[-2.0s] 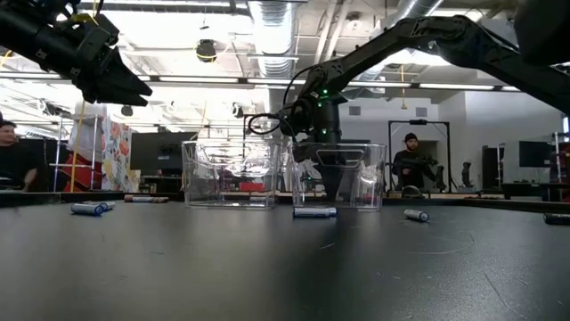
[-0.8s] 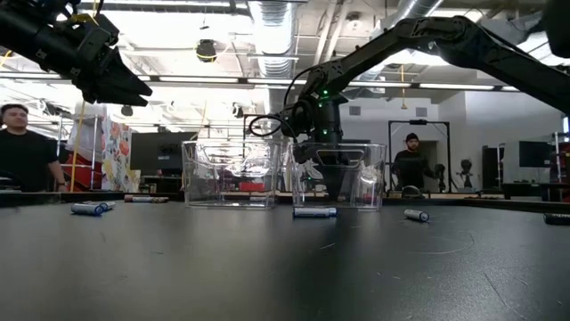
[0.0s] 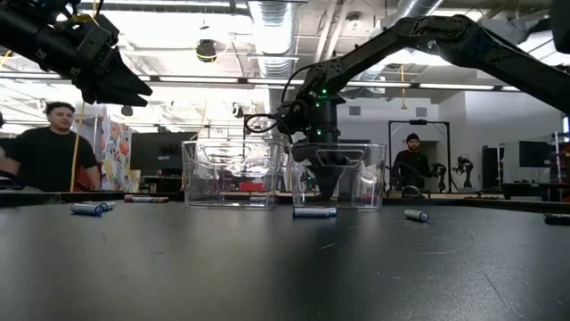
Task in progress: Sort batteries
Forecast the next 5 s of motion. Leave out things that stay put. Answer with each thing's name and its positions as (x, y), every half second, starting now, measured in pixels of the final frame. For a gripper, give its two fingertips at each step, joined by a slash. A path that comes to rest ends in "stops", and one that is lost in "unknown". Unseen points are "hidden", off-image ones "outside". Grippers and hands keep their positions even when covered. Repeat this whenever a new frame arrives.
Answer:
robot's right gripper: (326, 199)/(329, 198) (326, 199)/(330, 198) (332, 198)/(339, 197) (331, 161)/(339, 162) (357, 118)/(365, 122) (432, 133)/(443, 137) (516, 163)/(523, 166) outside outside outside outside

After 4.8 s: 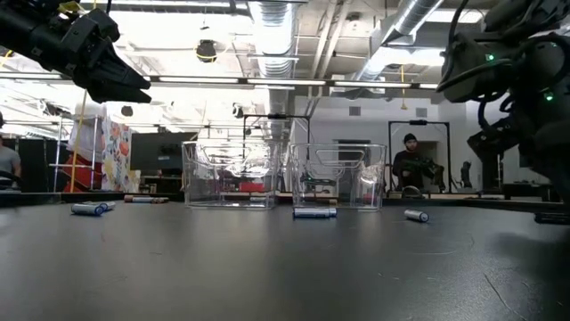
black battery: (556, 218) (549, 210) (514, 151) (434, 97) (347, 94) (337, 164) (339, 198) (351, 200) (364, 203) stops
robot's left gripper: (151, 98)/(148, 87) (151, 97)/(148, 87) (151, 97)/(148, 87) (152, 97)/(149, 86) (152, 97)/(148, 87) (150, 99)/(147, 90) (149, 102)/(146, 94) (149, 102)/(146, 94) (149, 102)/(146, 93) (153, 75)/(152, 63) (160, 70)/(159, 61)
robot's right gripper: outside outside (549, 155)/(548, 156) (437, 87)/(438, 88) (347, 94)/(348, 95) (342, 165)/(342, 165) (344, 197)/(345, 197) (342, 190)/(343, 190) (348, 180)/(351, 180) (346, 101)/(353, 105) (390, 75)/(400, 84)

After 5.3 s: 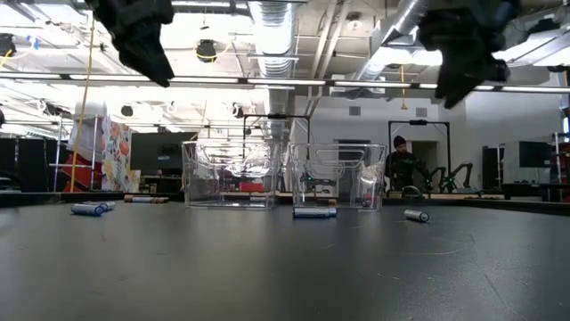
robot's left gripper: (170, 86)/(173, 78) (172, 121)/(175, 120) (156, 139)/(159, 140) (145, 156)/(150, 157) (139, 184)/(142, 188) (141, 190)/(142, 192) (142, 191)/(142, 193) (141, 193)/(141, 196) (141, 193)/(142, 197) (140, 195)/(140, 198) (131, 207)/(133, 210)
robot's right gripper: (438, 99)/(448, 109) (468, 159)/(473, 167) (456, 173)/(461, 183) (459, 206)/(461, 209) (441, 203)/(445, 208) stops

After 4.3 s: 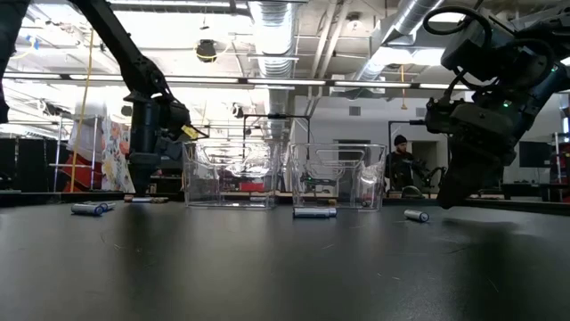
black and copper battery: (135, 198) (135, 198) (135, 198) (139, 193) (156, 166) (174, 140) (208, 114) (299, 108) (333, 165) (332, 185) (328, 194)
robot's left gripper: (141, 193)/(142, 197) (131, 207)/(132, 210) (132, 206)/(133, 208) (131, 207)/(132, 207) (131, 198)/(131, 199) (147, 157)/(148, 157) (212, 108)/(213, 108) (310, 102)/(312, 102) (335, 172)/(337, 172) (330, 183)/(332, 183) (328, 184)/(331, 184)

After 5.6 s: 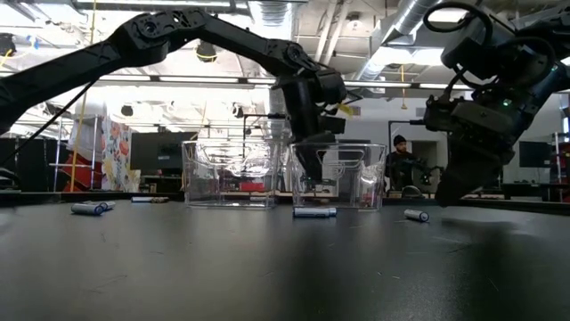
robot's left gripper: (314, 179)/(317, 181) (306, 100)/(310, 98) (253, 77)/(256, 74) (194, 108)/(197, 106) (158, 141)/(162, 141) (145, 164)/(148, 165) (142, 193)/(144, 195) (142, 203)/(142, 205) (140, 205)/(139, 207) (142, 201)/(142, 202) (131, 194)/(131, 195)

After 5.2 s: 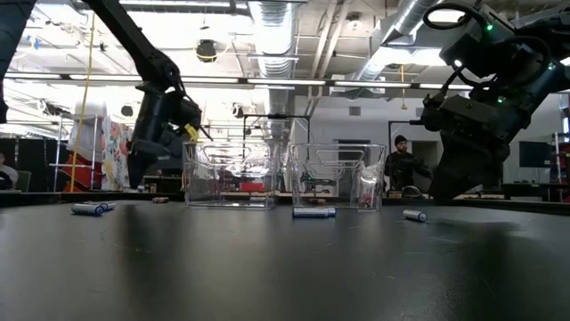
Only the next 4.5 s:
silver and blue battery: (134, 186) (162, 143) (235, 119) (242, 178) (237, 194) (234, 200) stops
robot's left gripper: (133, 187)/(133, 187) (164, 143)/(164, 143) (236, 121)/(237, 121) (242, 176)/(242, 176) (234, 198)/(235, 198) (236, 195)/(240, 196) (243, 143)/(248, 142) (184, 127)/(194, 126) (147, 165)/(159, 164) (153, 190)/(166, 190)

